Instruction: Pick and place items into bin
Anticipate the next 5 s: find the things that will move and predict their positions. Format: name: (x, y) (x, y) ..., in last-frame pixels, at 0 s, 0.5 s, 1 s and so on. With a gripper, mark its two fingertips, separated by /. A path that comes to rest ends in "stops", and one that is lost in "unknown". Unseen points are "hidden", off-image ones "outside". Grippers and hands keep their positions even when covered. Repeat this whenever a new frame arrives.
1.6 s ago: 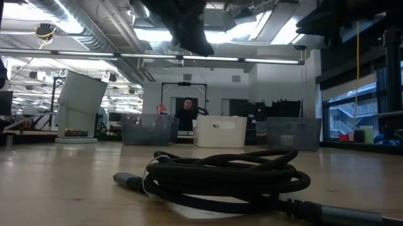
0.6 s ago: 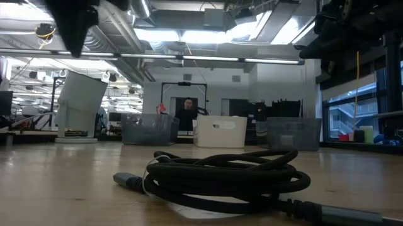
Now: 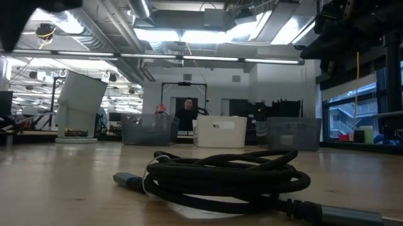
black cable bundle: hidden hidden hidden hidden (169, 53) (165, 70) (159, 98) (154, 119) (151, 126) (149, 131) (149, 131)
robot's left gripper: (9, 50)/outside outside outside outside (158, 35)/(158, 34) (172, 78)/(173, 77) (159, 112)/(160, 111) (149, 119)/(152, 119) (147, 116)/(154, 116) (167, 74)/(171, 72) (183, 61)/(183, 61)
robot's right gripper: (301, 55)/(301, 56) (302, 56)/(302, 57) (302, 57)/(302, 58) (302, 57)/(302, 58) (302, 57)/(302, 58) (300, 57)/(300, 58) (297, 60)/(297, 60) (295, 62)/(295, 62) (295, 62)/(296, 62) (296, 63)/(296, 63) (295, 59)/(295, 60)

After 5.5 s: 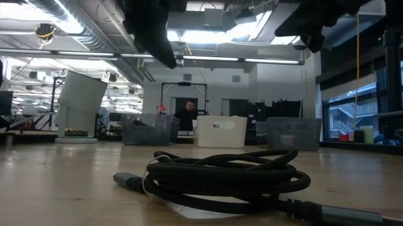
black coiled cable with grey plugs: (227, 183) (227, 183) (227, 183) (227, 183) (227, 183) (223, 153) (204, 37) (173, 36) (163, 71) (156, 100) (151, 113)
robot's left gripper: (173, 67)/(173, 67) (178, 58)/(178, 58) (215, 19)/(217, 9) (244, 47)/(250, 35) (240, 116)/(244, 113) (200, 178)/(199, 182) (227, 46)/(228, 43) (166, 50)/(167, 50) (159, 75)/(160, 75) (149, 103)/(151, 104) (138, 117)/(139, 117)
robot's right gripper: (276, 33)/(276, 33) (310, 80)/(310, 80) (372, 116)/(372, 116) outside outside outside (402, 123)/(401, 123) (374, 112)/(374, 112) (343, 108)/(343, 108) (323, 112)/(323, 112) (323, 112)/(323, 112)

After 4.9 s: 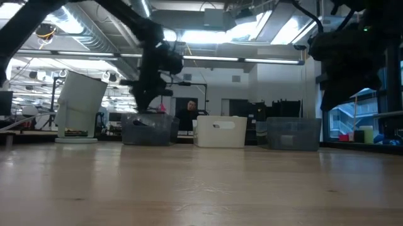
black coiled cable with grey plugs: (150, 112) (154, 114) (152, 125) stops
robot's left gripper: (141, 112)/(142, 113) (146, 115)/(147, 115) (145, 114)/(151, 115) (146, 107)/(153, 107) (195, 76)/(195, 76) (225, 46)/(225, 46) (238, 59)/(238, 59) (239, 53)/(239, 53) (239, 55)/(239, 55) (271, 56)/(271, 56) (313, 92)/(314, 92)
robot's right gripper: (323, 112)/(323, 112) (323, 112)/(323, 112) (320, 110)/(320, 110) (327, 110)/(327, 110) (357, 94)/(357, 94) outside outside outside (345, 144)/(345, 144) (380, 75)/(380, 75) outside

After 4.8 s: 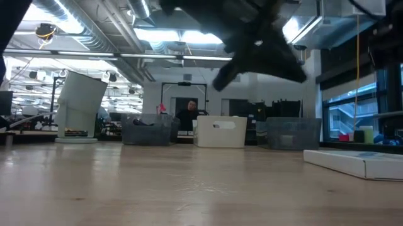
flat white box: (364, 164) (364, 164) (364, 164) (364, 164) (366, 164) (368, 164) (365, 165) (362, 165) (360, 165) (357, 164) (355, 164)
robot's left gripper: (301, 79)/(301, 79) (322, 111)/(322, 111) (315, 130)/(315, 130) (311, 141)/(322, 135) (320, 155)/(330, 150) (319, 153)/(324, 151) (314, 155)/(318, 154) (309, 157)/(312, 156) (305, 160)/(308, 159) (300, 161)/(303, 160) (293, 164)/(296, 163)
robot's right gripper: outside outside outside outside outside outside outside (388, 149)/(398, 164) (402, 162)/outside (373, 156)/(384, 170) (370, 149)/(381, 165)

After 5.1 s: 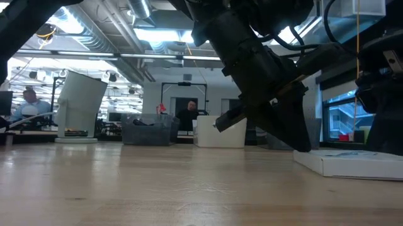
robot's left gripper: (293, 164)/(296, 163) (291, 166)/(293, 165) (288, 168)/(288, 168) (296, 149)/(297, 149) (314, 132)/(314, 132) (296, 142)/(296, 142) (296, 153)/(296, 153) (307, 137)/(307, 137) (302, 153)/(302, 153) (301, 156)/(301, 156) (298, 158)/(299, 158)
robot's right gripper: (370, 149)/(381, 164) (376, 148)/(387, 164) (377, 150)/(388, 166) (380, 129)/(390, 147) (383, 121)/(391, 137) (384, 125)/(392, 140) (385, 131)/(394, 146) (386, 134)/(395, 148) (386, 135)/(395, 149) (399, 149)/outside (386, 156)/(399, 171)

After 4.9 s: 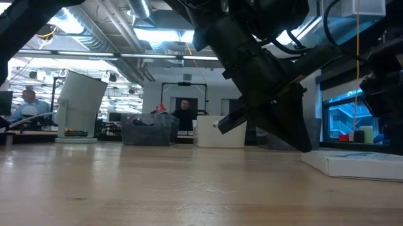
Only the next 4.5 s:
flat white box: (358, 164) (356, 161) (345, 153) (332, 142) (319, 131) (317, 129) (317, 129) (319, 128) (319, 130) (328, 130)
robot's left gripper: (299, 158)/(300, 157) (295, 159)/(296, 159) (288, 161)/(288, 161) (299, 154)/(300, 154) (309, 156)/(310, 155) (310, 142)/(311, 142) stops
robot's right gripper: (395, 158)/outside (376, 146)/(388, 163) (348, 134)/(356, 149) (330, 110)/(337, 126) (329, 119)/(337, 135) (339, 113)/(346, 129) (337, 109)/(346, 125) (338, 101)/(346, 119) (343, 103)/(357, 131) (328, 98)/(349, 135)

